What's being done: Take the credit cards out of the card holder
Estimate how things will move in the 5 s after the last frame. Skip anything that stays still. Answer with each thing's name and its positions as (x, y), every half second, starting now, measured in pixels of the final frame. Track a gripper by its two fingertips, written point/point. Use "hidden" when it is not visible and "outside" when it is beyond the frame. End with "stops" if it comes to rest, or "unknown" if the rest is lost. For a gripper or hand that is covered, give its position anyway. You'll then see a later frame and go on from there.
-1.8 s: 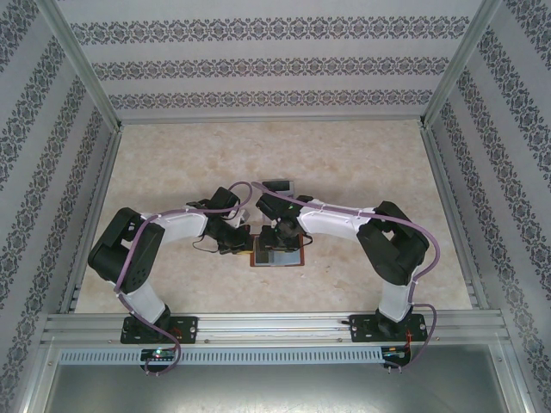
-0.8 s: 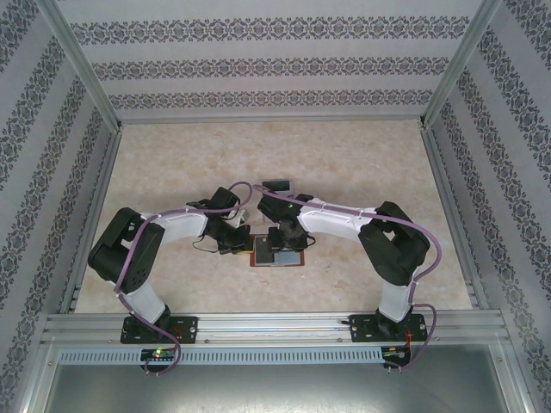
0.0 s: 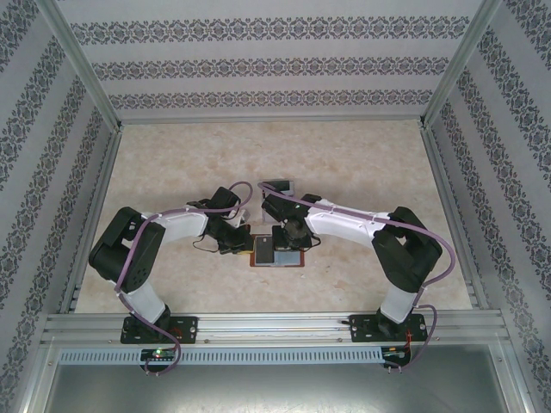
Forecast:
robot's right gripper: (286, 248)/(286, 248) (294, 251)/(297, 251) (295, 251)/(305, 251) (297, 251)/(305, 251) (298, 250)/(307, 250) (290, 244)/(295, 244) (273, 248)/(277, 248) stops

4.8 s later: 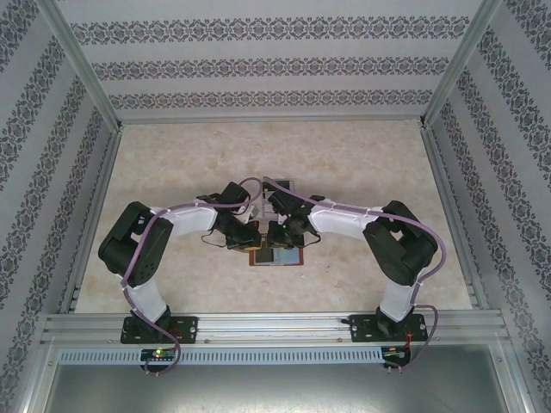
black credit card: (264, 249) (265, 249) (267, 248) (272, 248) (275, 247) (273, 248) stops

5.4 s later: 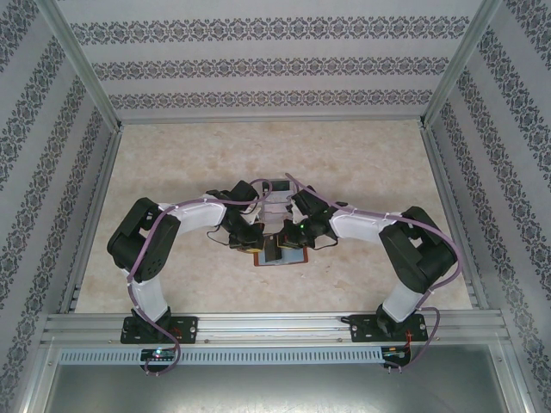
black credit card: (273, 248) (283, 248) (288, 247) (285, 247) (284, 247) (284, 247) (285, 246) (288, 239) (291, 233) (290, 219) (286, 201)
robot's left gripper: (261, 250)/(261, 250) (261, 250)/(261, 250) (261, 250)/(261, 250) (261, 250)/(261, 250) (261, 249)/(265, 249) (263, 248)/(271, 248) (265, 245)/(272, 244) (261, 236)/(268, 235) (244, 236)/(251, 235) (239, 238)/(246, 237) (236, 236)/(242, 235)
robot's right gripper: (280, 244)/(280, 244) (293, 244)/(293, 244) (295, 243)/(295, 243) (287, 245)/(288, 245) (286, 244)/(286, 244) (286, 243)/(286, 243) (285, 243)/(285, 244) (288, 236)/(288, 236) (290, 227)/(290, 226) (293, 215)/(293, 215) (286, 185)/(286, 185)

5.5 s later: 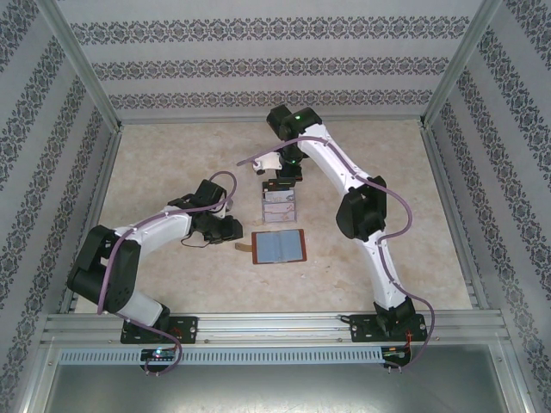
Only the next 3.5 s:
robot's left gripper: (233, 237)/(240, 236) (232, 237)/(239, 236) (231, 237)/(238, 235) (217, 235)/(235, 232) (201, 226)/(230, 224) (168, 209)/(199, 210) (164, 198)/(194, 199) (162, 192)/(191, 193)
robot's right gripper: (283, 181)/(283, 181) (280, 185)/(280, 184) (280, 180)/(279, 174) (289, 187)/(291, 157) (309, 202)/(323, 176) (344, 203)/(373, 195) (357, 186)/(386, 185) (357, 187)/(386, 187)

